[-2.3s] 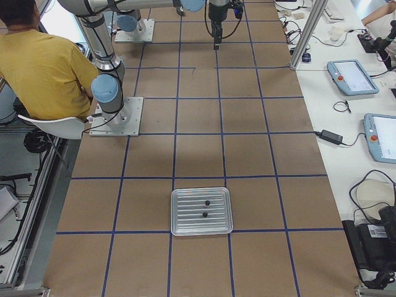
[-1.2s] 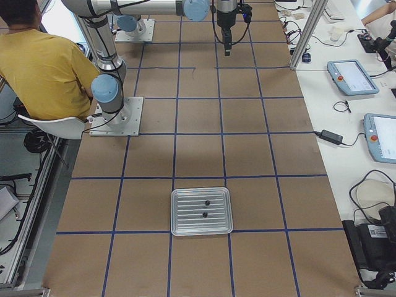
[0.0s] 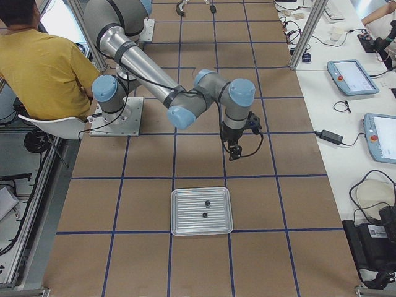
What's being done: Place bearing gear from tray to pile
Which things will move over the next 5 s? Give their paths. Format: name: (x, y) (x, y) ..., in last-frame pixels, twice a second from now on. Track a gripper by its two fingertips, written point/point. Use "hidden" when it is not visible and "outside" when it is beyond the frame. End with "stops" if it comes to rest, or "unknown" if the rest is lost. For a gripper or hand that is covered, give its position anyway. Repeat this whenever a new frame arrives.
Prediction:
small black bearing gear: (207, 203) (207, 203) (207, 203) (207, 203) hidden hidden hidden (207, 203) (208, 200) (215, 158) (222, 115)
robot's right gripper: (223, 153)/(231, 170) (209, 185)/(219, 203) (205, 191)/(215, 208) (203, 194)/(212, 209) (201, 200)/(206, 209) (203, 200)/(207, 207) (206, 198)/(210, 207) (210, 199)/(214, 206) (209, 200)/(212, 205) (212, 197)/(214, 201) (230, 127)/(233, 130)

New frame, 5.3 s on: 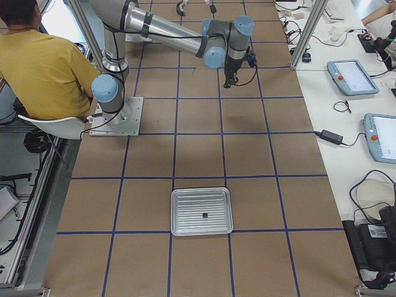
small black bearing gear: (226, 86) (215, 71) (207, 61) (207, 61) hidden (207, 61) (207, 61) (207, 61) (208, 60) (209, 59) (214, 42)
small black bearing gear: (205, 215) (205, 215) (205, 215) (205, 215) (205, 215) hidden hidden (205, 215) (205, 215) (206, 216) (218, 195)
robot's left gripper: outside outside outside outside/(213, 2) (210, 12)/(211, 21) (212, 37)/(212, 46) (209, 52)/(208, 61) (208, 56)/(207, 64) (208, 59)/(207, 63) (208, 58)/(208, 61) (216, 43)/(216, 46)
robot's right gripper: (227, 85)/(229, 88) (212, 59)/(212, 62) (215, 56)/(215, 62) (234, 73)/(235, 86) (224, 144)/(227, 162) (204, 200)/(205, 220) (203, 203)/(204, 223) (206, 206)/(208, 225) (207, 209)/(208, 223) (207, 213)/(208, 220) (210, 211)/(211, 216)

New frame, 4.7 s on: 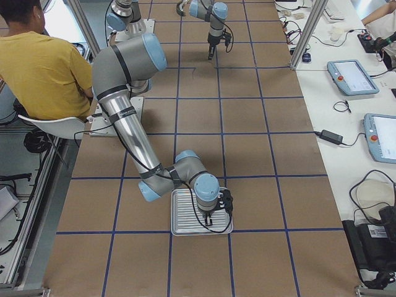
small black bearing gear: (210, 58) (216, 34) (215, 14) hidden hidden hidden hidden hidden hidden hidden hidden
small black bearing gear: (206, 216) (223, 185) (232, 140) (224, 106) (213, 80) (207, 63) stops
robot's left gripper: (210, 56)/(209, 58) (219, 36)/(219, 38) (217, 13)/(217, 15) outside/(208, 1) outside/(200, 1) (198, 4)/(198, 6) (198, 4)/(198, 6) (204, 2)/(205, 7) (217, 11)/(217, 18) (219, 28)/(218, 36) (212, 44)/(211, 52)
robot's right gripper: (207, 213)/(208, 219) (216, 204)/(217, 209) (233, 143)/(234, 147) (227, 83)/(227, 86) (211, 60)/(210, 62) (210, 58)/(209, 63) (225, 51)/(225, 62) (218, 39)/(220, 50) (213, 37)/(214, 49) (220, 39)/(222, 50) (221, 41)/(223, 53)

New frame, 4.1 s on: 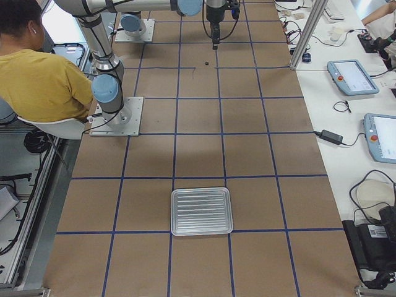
small black bearing gear: (207, 63) (207, 63) (207, 63) (207, 63) (207, 63) (208, 60) (210, 57) (211, 55) hidden hidden hidden
robot's left gripper: (219, 14)/(218, 22) (217, 32)/(217, 40) (210, 46)/(210, 54) (208, 54)/(207, 62) (209, 57)/(208, 65) (208, 60)/(207, 66) (207, 61)/(207, 63) (216, 43)/(216, 45) (219, 14)/(220, 16) (208, 3)/(208, 4) (200, 4)/(201, 5)
robot's right gripper: (214, 38)/(215, 49) (220, 39)/(222, 51) (221, 41)/(223, 53) (221, 42)/(223, 53) stops

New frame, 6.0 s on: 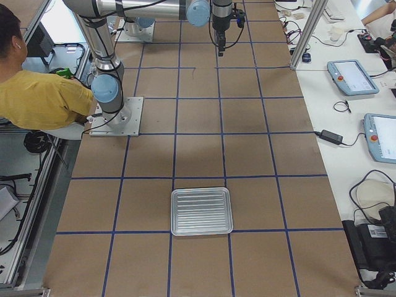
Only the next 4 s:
robot's left gripper: (197, 5)/(198, 7) (198, 3)/(198, 7) (198, 3)/(199, 8) (201, 2)/(201, 7) outside/(215, 4) outside outside outside outside

